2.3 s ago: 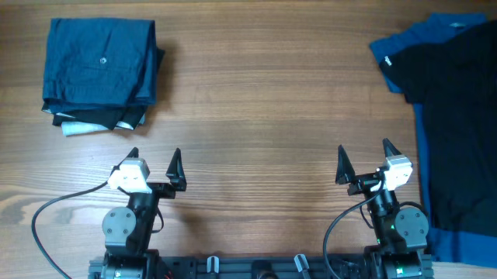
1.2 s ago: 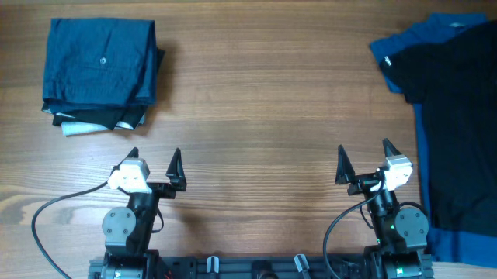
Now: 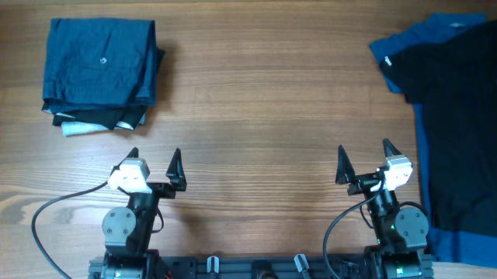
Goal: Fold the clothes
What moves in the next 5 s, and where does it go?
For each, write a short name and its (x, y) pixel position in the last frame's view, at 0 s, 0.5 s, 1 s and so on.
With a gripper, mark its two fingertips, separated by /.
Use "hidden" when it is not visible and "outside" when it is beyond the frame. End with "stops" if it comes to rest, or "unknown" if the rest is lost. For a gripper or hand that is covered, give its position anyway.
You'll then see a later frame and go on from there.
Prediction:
robot's right gripper: (342, 146)/(383, 140) (348, 143)/(390, 138) (347, 144)/(385, 142) (369, 122)/(409, 125) (348, 88)/(392, 88) (355, 85)/(399, 83) (361, 92)/(395, 89) (376, 92)/(412, 90) (386, 83)/(426, 84) (395, 68)/(425, 66) (382, 70)/(407, 68)

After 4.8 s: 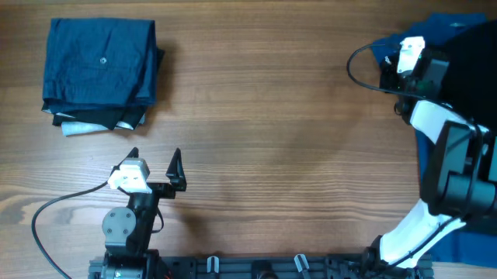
black polo shirt: (457, 122) (457, 122) (457, 122) (457, 122) (457, 122) (459, 122) (459, 122) (458, 122) (457, 122) (457, 122) (434, 121)
robot's right gripper: (385, 67)/(411, 64) (382, 72)/(403, 70) (393, 67)/(394, 67) (385, 65)/(404, 65) (392, 67)/(393, 67) (411, 45)/(412, 45) (403, 55)/(409, 55) (382, 58)/(407, 57) (389, 55)/(391, 54) (395, 44)/(395, 44) (303, 57)/(303, 57)

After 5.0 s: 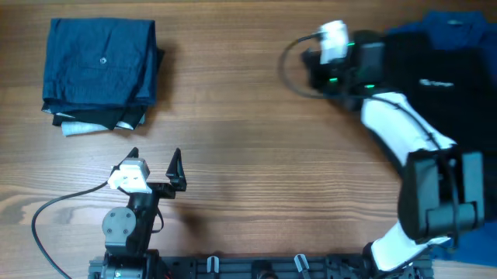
black polo shirt: (434, 121) (380, 122) (379, 124) stops
blue polo shirt: (452, 131) (426, 128) stops
robot's left gripper: (136, 149)/(175, 149) (136, 149)/(175, 149) (136, 149)/(175, 149) (136, 149)/(175, 149) (136, 149)/(175, 149) (136, 149)/(175, 149) (136, 149)/(175, 149) (142, 140)/(182, 145) (239, 58)/(275, 71) (279, 95)/(300, 106) (278, 100)/(296, 110)
robot's right gripper: (303, 57)/(303, 57) (219, 109)/(228, 100) (283, 72)/(312, 60) (325, 69)/(360, 63) (356, 74)/(396, 71) (439, 72)/(450, 75) (427, 91)/(431, 93) (429, 90)/(429, 90) (443, 95)/(443, 95) (450, 96)/(451, 97) (448, 94)/(450, 95)

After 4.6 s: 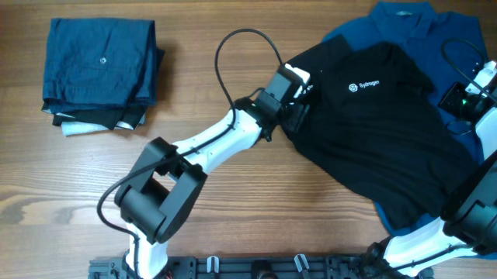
black polo shirt: (377, 126) (377, 126) (376, 126) (373, 126) (371, 126) (370, 127) (353, 128) (328, 130) (320, 131) (313, 132) (311, 132)
blue polo shirt: (426, 128) (426, 128) (426, 128) (426, 128) (426, 128) (426, 128) (416, 129) (400, 130) (403, 131) (407, 132) (408, 133)
robot's left gripper: (281, 96)/(302, 108) (283, 100)/(294, 106) (262, 111)/(262, 111) (192, 130)/(192, 130) (251, 93)/(251, 93) (263, 114)/(263, 114) (222, 122)/(222, 122) (212, 120)/(212, 120) (207, 120)/(207, 120) (195, 122)/(195, 122) (225, 87)/(225, 87)
robot's right gripper: (450, 96)/(451, 97) (448, 94)/(451, 95) (448, 93)/(451, 95) (448, 94)/(450, 95) (443, 98)/(448, 101) (443, 98)/(448, 101) (438, 91)/(456, 103) (430, 117)/(431, 117) (472, 115)/(472, 115) outside (396, 41)/(396, 41)

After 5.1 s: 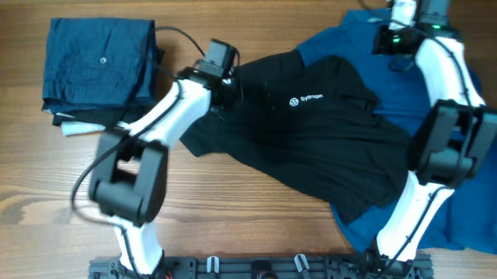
black polo shirt: (311, 132) (311, 132) (281, 115) (281, 115) (281, 115) (286, 117) (304, 123) (304, 123) (302, 123) (276, 118) (273, 117)
blue polo shirt: (408, 133) (408, 133) (412, 139) (412, 139) (412, 139) (416, 137) (429, 132) (429, 132) (429, 132) (423, 135) (422, 135)
robot's left gripper: (232, 99)/(232, 99) (222, 110)/(222, 110) (185, 105)/(185, 105) (219, 77)/(219, 77) (240, 93)/(240, 93) (240, 93)/(241, 93) (230, 96)/(230, 96) (229, 68)/(248, 71) (231, 83)/(243, 87) (195, 85)/(199, 85) (191, 86)/(195, 85)
robot's right gripper: (374, 41)/(374, 41) (391, 63)/(392, 63) (467, 77)/(469, 78) (430, 43)/(435, 44) (420, 140)/(420, 140) (429, 172)/(429, 172) (492, 158)/(492, 158) (436, 84)/(456, 102) (403, 88)/(426, 104) (402, 94)/(421, 107) (349, 109)/(349, 109)

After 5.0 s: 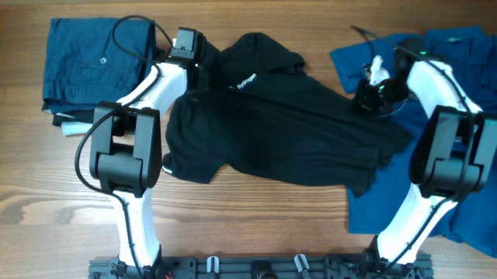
black polo shirt: (273, 117) (273, 117) (271, 116) (268, 114) (266, 113) (263, 111) (260, 111) (258, 111) stops
blue polo shirt: (422, 135) (422, 135) (429, 138) (436, 142) (443, 146) (443, 146) (447, 138) (453, 125) (458, 114) (459, 119) (461, 123)
robot's left gripper: (191, 86)/(195, 85) (190, 86)/(195, 86) (190, 86)/(195, 86) (189, 87)/(195, 86) (185, 88)/(191, 87) (185, 83)/(189, 82) (183, 79)/(188, 78) (179, 80)/(184, 78) (177, 80)/(179, 79) (202, 59)/(208, 58) (206, 93)/(213, 93)
robot's right gripper: (349, 109)/(349, 109) (340, 92)/(340, 92) (358, 94)/(358, 94) (424, 113)/(424, 113) (469, 79)/(476, 83) (370, 141)/(370, 141) (362, 176)/(363, 176) (420, 177)/(423, 182) outside (378, 89)/(381, 90) (349, 109)/(350, 109)

